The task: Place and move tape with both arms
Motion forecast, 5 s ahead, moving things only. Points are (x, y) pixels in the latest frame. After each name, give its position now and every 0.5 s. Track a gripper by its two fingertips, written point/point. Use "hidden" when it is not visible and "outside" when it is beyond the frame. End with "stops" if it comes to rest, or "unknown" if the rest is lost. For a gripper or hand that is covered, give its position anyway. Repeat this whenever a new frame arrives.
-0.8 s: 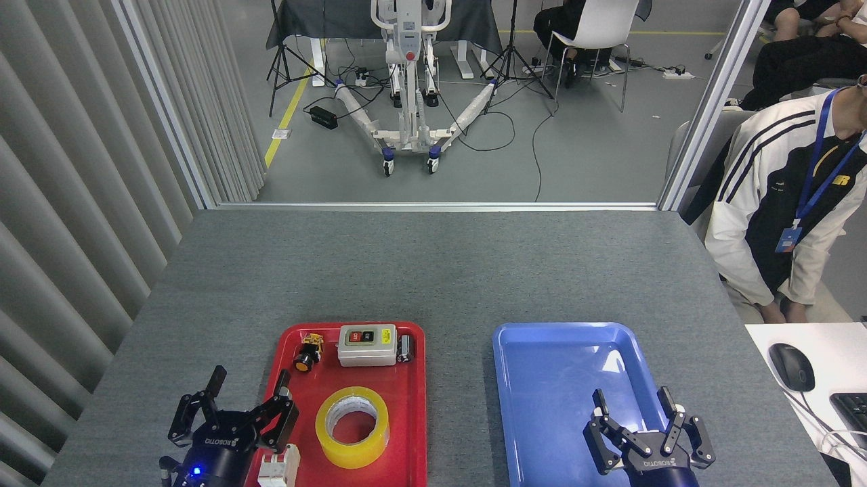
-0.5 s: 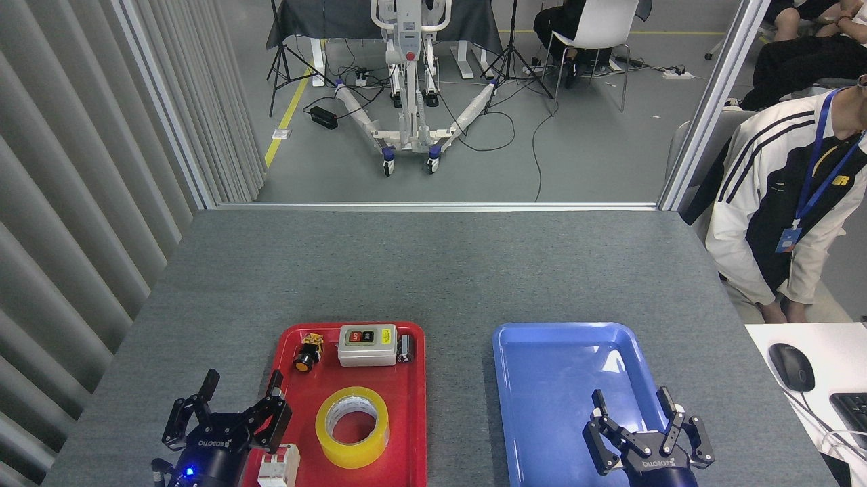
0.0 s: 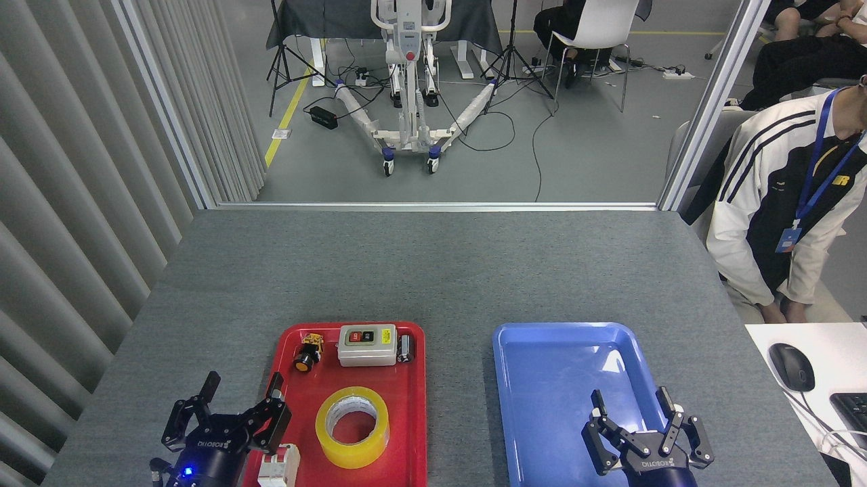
yellow tape roll: (352, 426) (352, 426) (352, 426) (352, 426) (352, 428) (382, 415) (458, 386) (499, 392) (509, 409) (536, 424) (621, 400)
robot's left gripper: (217, 370)/(275, 371) (227, 367)/(284, 368) (295, 380)/(344, 395) (292, 391)/(339, 406) (311, 403)/(338, 412) (349, 409)/(349, 409) (465, 363)/(465, 363) (484, 371)/(484, 371) (494, 388)/(496, 391) (472, 380)/(497, 409) (374, 335)/(398, 345)
robot's right gripper: (656, 387)/(596, 391) (656, 388)/(596, 392) (657, 390)/(597, 394) (657, 389)/(597, 393) (657, 389)/(596, 393) (656, 389)/(596, 393) (631, 387)/(573, 402) (553, 417)/(508, 465) (500, 435)/(496, 440) (507, 441)/(507, 441) (587, 403)/(587, 403)

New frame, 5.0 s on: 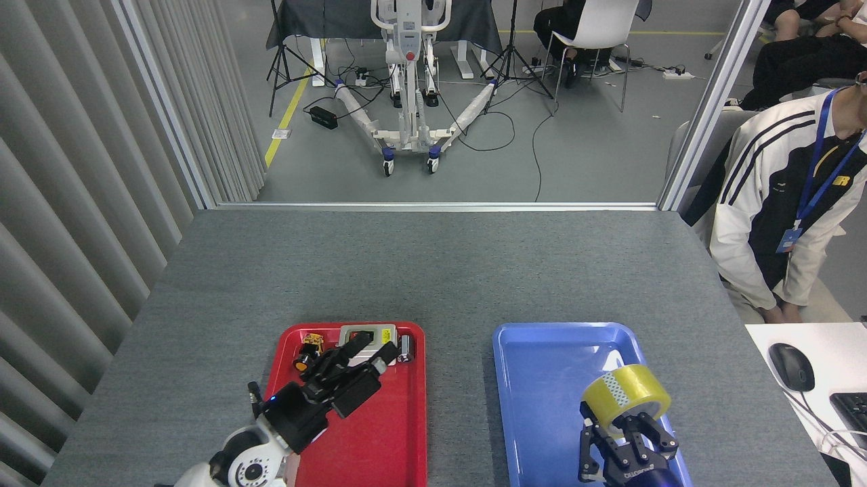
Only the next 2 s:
yellow tape roll: (626, 399) (633, 398) (610, 410) (600, 415) (601, 415)
robot's left gripper: (364, 337)/(389, 346) (283, 377)/(335, 388) (253, 368)/(307, 371) (244, 352)/(299, 356) (238, 351)/(294, 354)
robot's right gripper: (592, 402)/(592, 402) (607, 405)/(591, 407) (619, 404)/(565, 412) (647, 366)/(589, 373) (661, 372)/(600, 375)

